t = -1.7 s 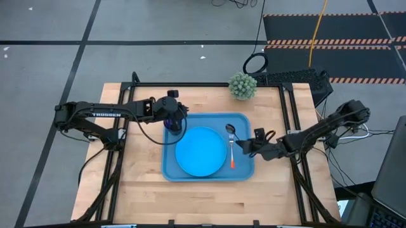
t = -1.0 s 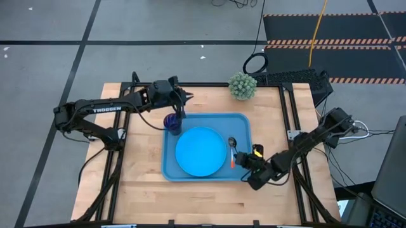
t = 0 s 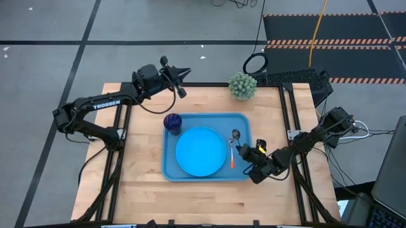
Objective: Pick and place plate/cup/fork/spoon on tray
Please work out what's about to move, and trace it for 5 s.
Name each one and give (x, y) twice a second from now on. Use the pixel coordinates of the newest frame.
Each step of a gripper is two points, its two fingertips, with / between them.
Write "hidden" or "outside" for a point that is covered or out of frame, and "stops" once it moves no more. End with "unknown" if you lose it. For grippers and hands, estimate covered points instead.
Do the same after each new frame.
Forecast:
metal spoon with black handle: (240, 145) (239, 147) (239, 149) stops
robot's left gripper: (190, 69)/(191, 71) (190, 67)/(191, 69) (190, 69)/(191, 70) (190, 69)/(191, 70) (190, 69)/(191, 71) (190, 69)/(191, 71) (190, 69)/(191, 71) (190, 69)/(191, 71) (191, 81)/(191, 82) (192, 94)/(192, 95) (191, 92)/(192, 93)
robot's right gripper: (235, 146)/(235, 146) (236, 144)/(236, 144) (236, 152)/(236, 152) (236, 151)/(238, 151) (236, 156)/(239, 157) (240, 151)/(244, 152) (238, 157)/(242, 158) (239, 148)/(244, 146) (239, 142)/(241, 136) (239, 139)/(240, 133) (238, 139)/(239, 134)

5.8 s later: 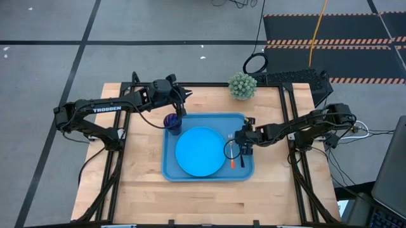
robot's left gripper: (191, 92)/(192, 93) (191, 92)/(192, 93) (191, 92)/(192, 93) (191, 92)/(192, 93) (191, 92)/(191, 94) (191, 94)/(191, 96) (168, 100)/(168, 102) (162, 112)/(163, 113) (161, 120)/(161, 122) (162, 131)/(161, 133) (162, 128)/(162, 130)
robot's right gripper: (238, 137)/(239, 132) (239, 139)/(240, 133) (239, 138)/(240, 132) (239, 138)/(239, 133) (239, 136)/(240, 130) (242, 126)/(244, 120) (256, 121)/(258, 115) (259, 126)/(260, 120) (256, 130)/(257, 125) (254, 137)/(254, 131) (254, 137)/(254, 131)

